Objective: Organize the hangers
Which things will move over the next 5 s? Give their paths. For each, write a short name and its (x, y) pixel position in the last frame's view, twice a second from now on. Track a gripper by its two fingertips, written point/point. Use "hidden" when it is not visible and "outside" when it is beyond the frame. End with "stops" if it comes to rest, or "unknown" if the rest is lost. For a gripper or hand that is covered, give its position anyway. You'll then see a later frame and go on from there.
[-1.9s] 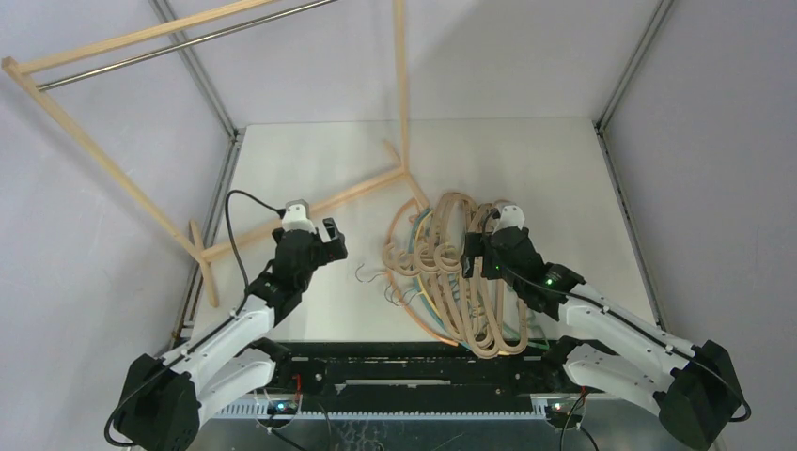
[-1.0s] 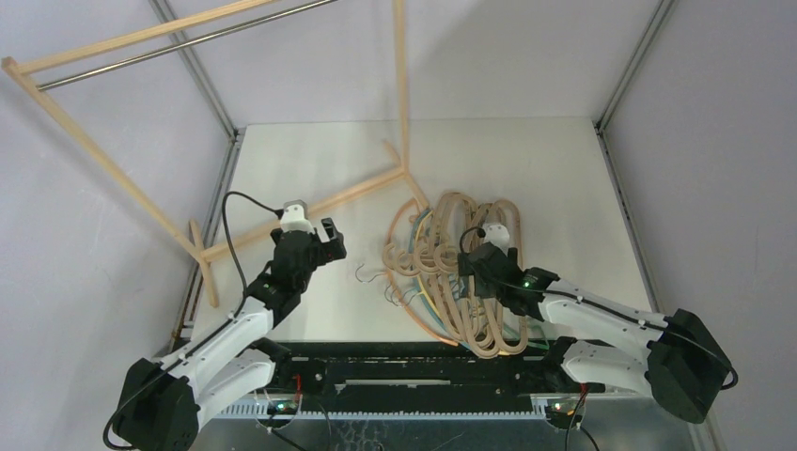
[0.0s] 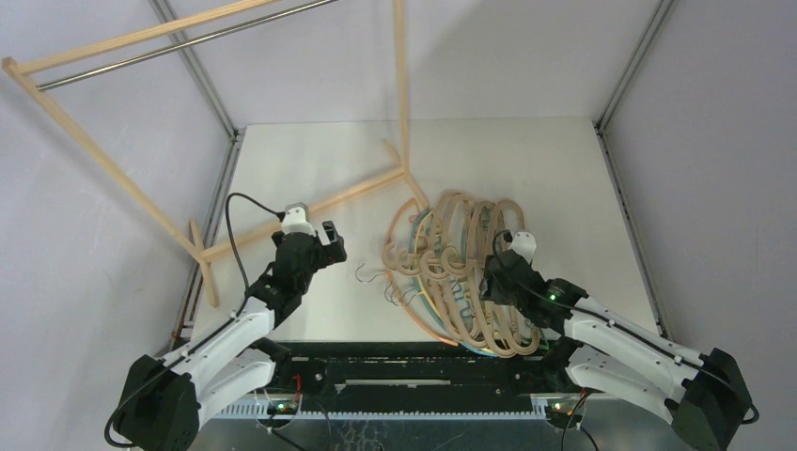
beige plastic hanger: (501, 275) (503, 275) (513, 280) (495, 256) (402, 175) (337, 127) (319, 79) (320, 69) (317, 86) (319, 68) (335, 52)
robot's right gripper: (483, 285)/(502, 287) (489, 298)/(506, 300) (492, 299)/(497, 299) (477, 269)/(481, 269) (396, 212)/(400, 210) (335, 171)/(338, 170) (317, 115)/(321, 113) (313, 112)/(317, 111) (315, 128)/(319, 127) (318, 111)/(321, 110) (326, 88)/(330, 88)

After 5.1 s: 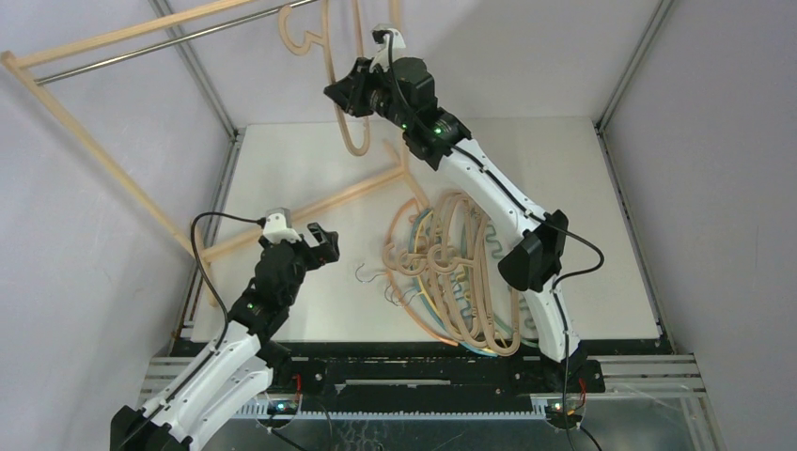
beige plastic hanger: (340, 49) (340, 63) (337, 74) (322, 69) (321, 57) (332, 51) (343, 34) (359, 30) (367, 38) (365, 66) (370, 57)
robot's right gripper: (329, 89)/(333, 89) (334, 88)/(338, 88) (328, 117)/(332, 117) (321, 109)/(325, 107) (318, 100)/(322, 99) (326, 90)/(330, 89) (332, 76)/(335, 76) (343, 68)/(348, 70) (346, 109)/(373, 117) (399, 154)/(435, 158) (461, 236)/(494, 238)

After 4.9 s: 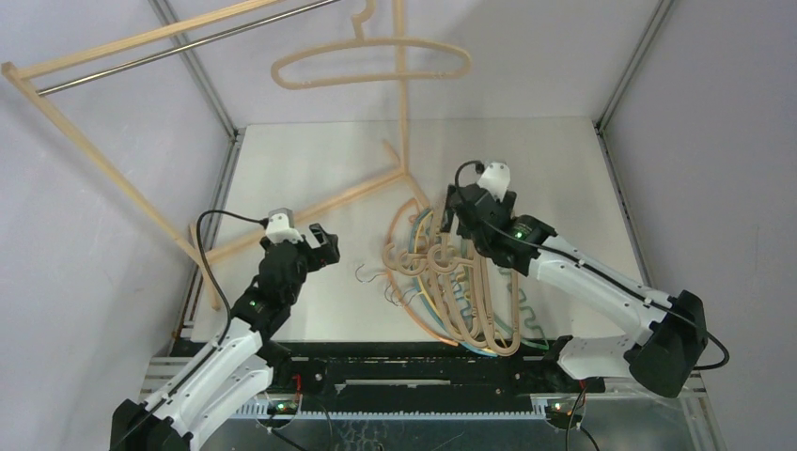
beige plastic hanger: (370, 56) (368, 63) (362, 70) (356, 69) (356, 74) (354, 71) (361, 73) (364, 72) (367, 71) stops
beige plastic hanger: (488, 275) (490, 275) (494, 277) (513, 286) (512, 282) (494, 271) (447, 251) (384, 214) (306, 144) (278, 109) (274, 95)
beige plastic hanger: (461, 270) (461, 270) (461, 270) (461, 267) (459, 267) (437, 274) (431, 277) stops
robot's right gripper: (450, 215)/(486, 219) (485, 295)/(501, 297) (480, 319)/(498, 320) (488, 331)/(497, 332) (491, 328)/(496, 328) (471, 321)/(476, 321) (459, 322)/(463, 321) (383, 277)/(387, 275) (325, 223)/(328, 221) (293, 178)/(296, 176) (289, 165)/(291, 164)

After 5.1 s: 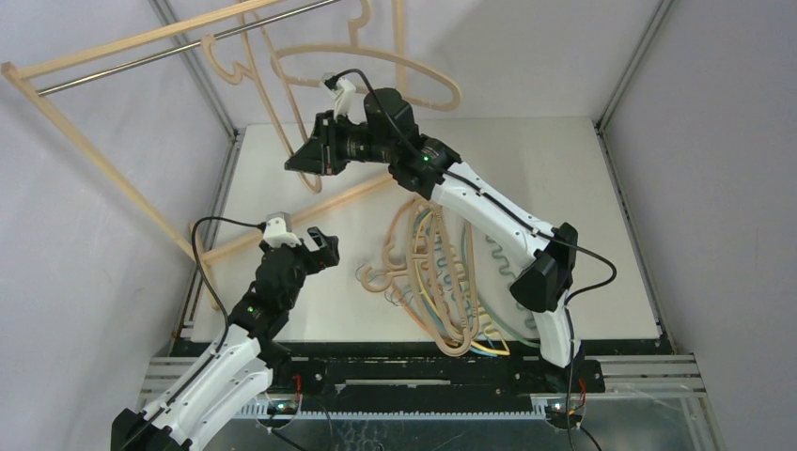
beige plastic hanger: (365, 66) (364, 62) (359, 67) (353, 57) (355, 57) (350, 57) (347, 59) (350, 59) (357, 59) (362, 64) (369, 65)
beige plastic hanger: (274, 93) (280, 76) (281, 69) (311, 51) (318, 49) (319, 51) (311, 56) (313, 55) (315, 51) (298, 82) (269, 217)
robot's right gripper: (289, 163)/(291, 161) (292, 147)/(295, 146) (293, 139)/(296, 138) (306, 121)/(309, 121) (310, 117)/(314, 117) (305, 123)/(309, 123) (295, 131)/(300, 130) (302, 126)/(306, 126) (307, 118)/(311, 118) (311, 125)/(320, 127) (316, 129)/(318, 129)

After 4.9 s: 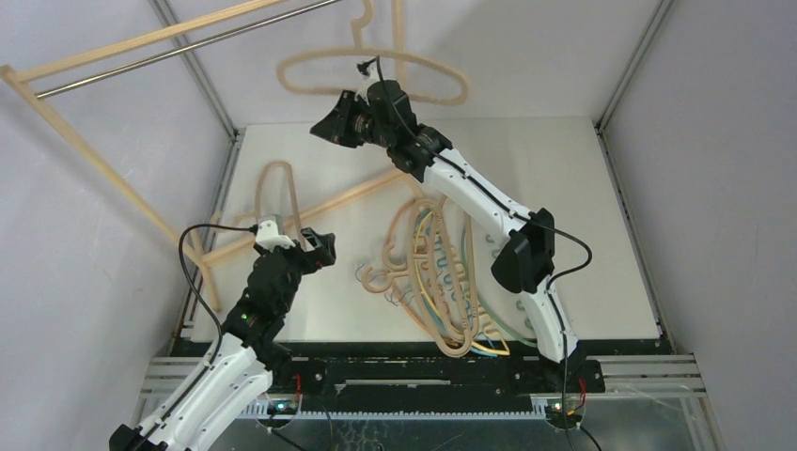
beige plastic hanger: (371, 66) (359, 58) (355, 70) (372, 74) (362, 62) (365, 65) stops
beige plastic hanger: (270, 218) (265, 213) (264, 212) (264, 212) (264, 212) (264, 210) (264, 203) (265, 162) (263, 124) (245, 106) (239, 97)
robot's left gripper: (300, 242)/(331, 234) (297, 251)/(327, 238) (268, 246)/(288, 224) (242, 264)/(255, 238) (257, 264)/(268, 239) (266, 258)/(274, 241) (273, 237)/(273, 237) (282, 212)/(282, 212) (277, 184)/(277, 184) (260, 173)/(260, 173) (259, 166)/(259, 166)
robot's right gripper: (316, 128)/(319, 129) (324, 168)/(334, 167) (365, 203)/(374, 200) (370, 215)/(379, 212) (379, 214)/(388, 211) (383, 212)/(392, 210) stops

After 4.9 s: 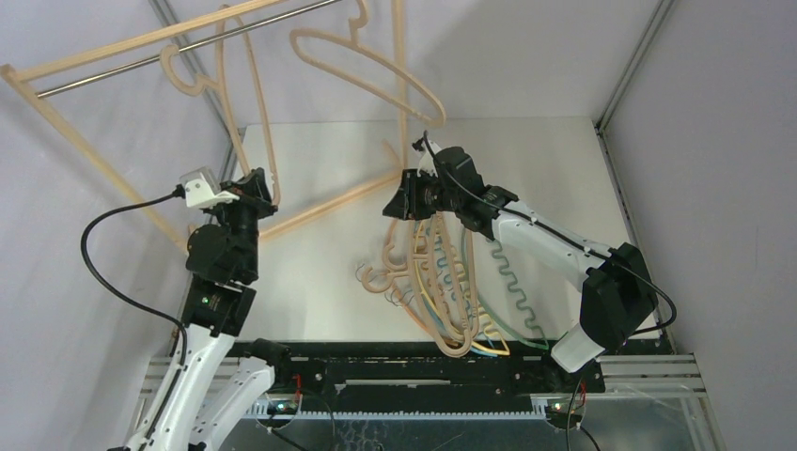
beige plastic hanger: (366, 69) (363, 66) (362, 66) (364, 67) (353, 51) (368, 69) (353, 76) (358, 73) (360, 68) (358, 77) (350, 76)
beige plastic hanger: (239, 98) (240, 88) (245, 77) (253, 65) (274, 49) (258, 56) (268, 77) (310, 89) (308, 88) (294, 105) (292, 94)
robot's left gripper: (259, 168)/(259, 168) (260, 157)/(260, 157) (264, 142)/(264, 142) (274, 129)/(274, 129) (291, 117)/(291, 117) (338, 135)/(351, 130) (329, 150)/(358, 142) (325, 195)/(354, 190) (328, 250)/(354, 245) (329, 258)/(354, 255) (328, 263)/(352, 261)
robot's right gripper: (386, 210)/(393, 209) (387, 212)/(394, 211) (392, 216)/(398, 215) (396, 214)/(402, 213) (397, 212)/(404, 211) (408, 213)/(417, 212) (421, 220)/(447, 218) (423, 248)/(448, 244) (403, 286)/(424, 280) (411, 289)/(421, 287) (418, 286)/(418, 286)

